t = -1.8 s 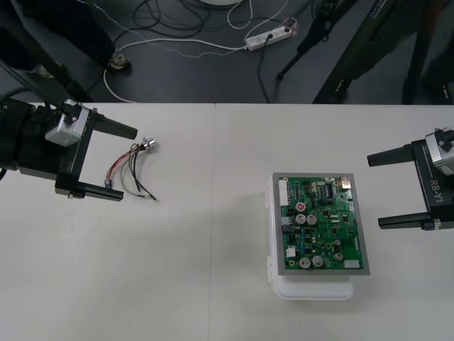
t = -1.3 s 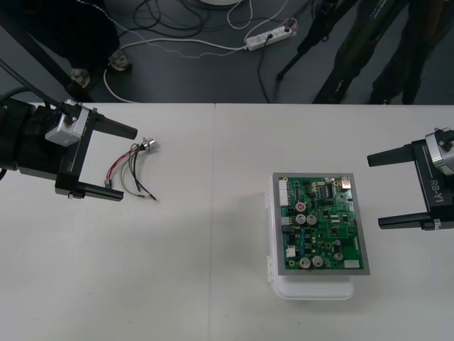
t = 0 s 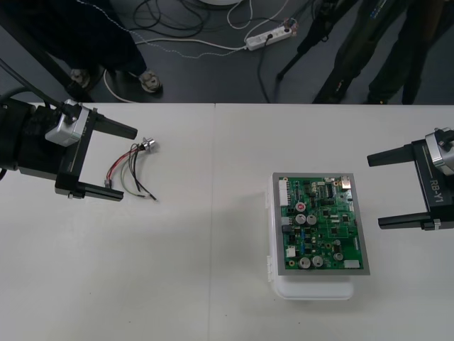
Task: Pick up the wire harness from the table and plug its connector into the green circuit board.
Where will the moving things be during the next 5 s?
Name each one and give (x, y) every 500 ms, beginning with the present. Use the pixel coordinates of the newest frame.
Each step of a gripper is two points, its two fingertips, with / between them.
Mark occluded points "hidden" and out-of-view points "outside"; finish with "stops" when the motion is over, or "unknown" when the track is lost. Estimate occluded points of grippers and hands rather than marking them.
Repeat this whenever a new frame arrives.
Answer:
robot's left gripper: (122, 192)/(134, 138) (122, 192)/(134, 138) (127, 209)/(139, 158) (125, 205)/(138, 154) (113, 187)/(133, 138) (113, 174)/(144, 133) (113, 164)/(152, 142) (114, 157)/(154, 151) (118, 149)/(155, 153) (123, 142)/(156, 153) (130, 137)/(158, 154)
robot's right gripper: (380, 220)/(371, 165) (380, 220)/(371, 165) (375, 224)/(367, 170) (373, 225)/(364, 171) (358, 223)/(350, 168) (357, 213)/(349, 156) (344, 205)/(338, 147) (337, 196)/(333, 143) (337, 199)/(335, 143) (333, 208)/(329, 153) (331, 208)/(329, 153)

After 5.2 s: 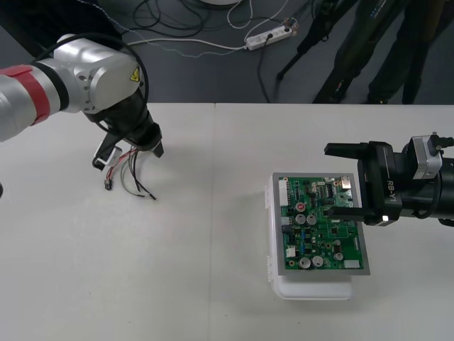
robot's left gripper: (132, 139)/(160, 155) (135, 135)/(157, 157) (139, 129)/(161, 151) (141, 130)/(162, 153) (139, 134)/(160, 156) (140, 139)/(162, 161) (139, 139)/(161, 161) (144, 143)/(156, 155) (146, 146)/(154, 153) (150, 145)/(158, 152) (155, 143)/(162, 151)
robot's right gripper: (331, 207)/(329, 152) (330, 206)/(329, 149) (330, 203)/(328, 146) (331, 202)/(329, 144) (332, 202)/(331, 144) (337, 201)/(335, 143) stops

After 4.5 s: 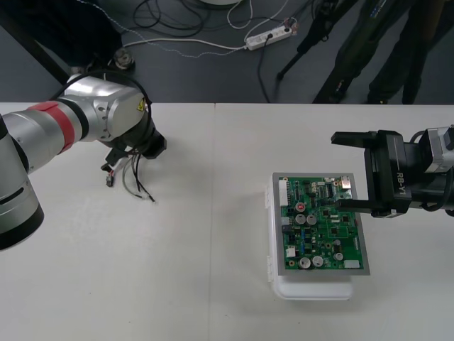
wire harness: (133, 168) (137, 168) (138, 165) (135, 166) (144, 181) (156, 198) (168, 215) (188, 208) (206, 205) (219, 218) (225, 243)
robot's left gripper: (150, 145)/(158, 152) (155, 143)/(162, 151) (152, 138)/(159, 145) (147, 137)/(154, 142) (155, 147)/(165, 145) (157, 167)/(166, 159) (151, 184)/(160, 173) (165, 190)/(172, 174) (180, 207)/(185, 187) (191, 242)/(196, 219) (194, 286)/(200, 264)

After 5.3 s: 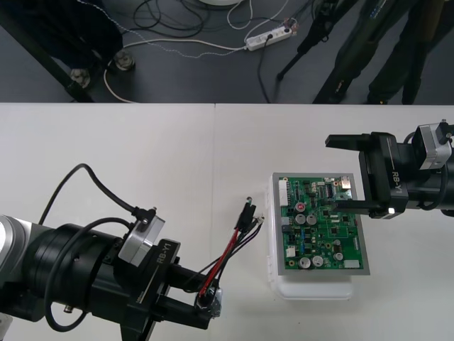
wire harness: (227, 259) (247, 278) (272, 274) (287, 260) (298, 250) (301, 251) (304, 253) (306, 254) (308, 252) stops
robot's left gripper: (203, 314)/(210, 290) (224, 339)/(231, 319) (242, 335)/(247, 319) (254, 314)/(258, 301) (263, 304)/(268, 294) (264, 312)/(272, 302) (265, 315)/(273, 306) (267, 317)/(275, 307) (270, 313)/(277, 303) (273, 310)/(280, 301) (273, 310)/(281, 301)
robot's right gripper: (335, 201)/(330, 144) (335, 201)/(330, 144) (335, 201)/(330, 145) (335, 201)/(330, 144) (347, 199)/(341, 141) (366, 198)/(352, 139) (366, 201)/(347, 142) (378, 190)/(346, 135) (378, 191)/(339, 137) (372, 218)/(323, 162) (384, 227)/(323, 166)

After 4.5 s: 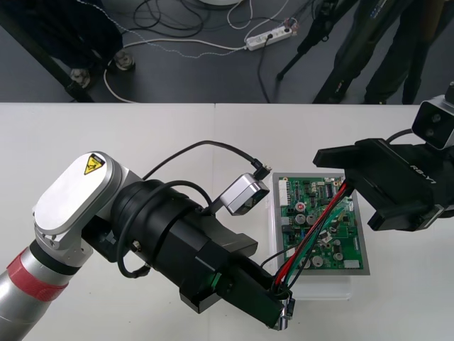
wire harness: (310, 251) (310, 250) (310, 250) (310, 249) (311, 249) (311, 246) (310, 237) (309, 223) (307, 217) (299, 204) (291, 190)
robot's left gripper: (273, 310)/(280, 301) (273, 310)/(281, 301) (273, 309)/(281, 300) (273, 309)/(281, 300) (273, 309)/(281, 300) (274, 307)/(282, 299) (276, 303)/(284, 294) (275, 297)/(295, 276) (281, 287)/(298, 267) (268, 275)/(284, 252) (230, 226)/(245, 200)
robot's right gripper: (372, 218)/(323, 162) (384, 227)/(323, 166) (392, 223)/(328, 161) (393, 222)/(328, 160) (378, 209)/(337, 170) (359, 188)/(352, 181) (361, 187)/(354, 180) (361, 187)/(354, 180) (361, 187)/(354, 180) (359, 186)/(352, 179) (364, 171)/(358, 166)

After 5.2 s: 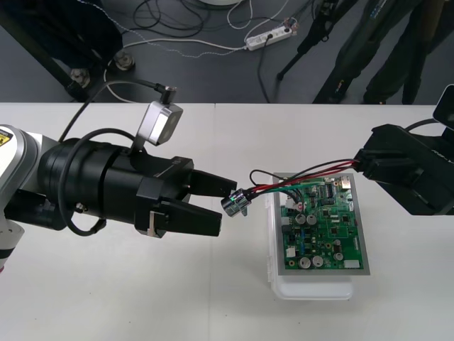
wire harness: (287, 185) (327, 175) (337, 176) (319, 178) (302, 185) (289, 188) (275, 180) (269, 186) (265, 190) (262, 191) (258, 190)
robot's left gripper: (214, 219)/(231, 190) (199, 222)/(216, 175) (192, 198)/(200, 150) (193, 206)/(202, 149) (196, 213)/(204, 150) (197, 215)/(205, 149) (199, 214)/(206, 150) (216, 214)/(220, 150) (228, 205)/(232, 139) (250, 210)/(253, 143) (263, 206)/(263, 141)
robot's right gripper: (370, 169)/(364, 163) (387, 153)/(383, 148) (389, 155)/(385, 150) (362, 160)/(360, 154) (345, 171)/(343, 164) (325, 170)/(324, 164) (310, 163)/(310, 156) (306, 171)/(306, 164) (299, 175)/(299, 168) (292, 176)/(292, 169) (286, 176)/(286, 169)

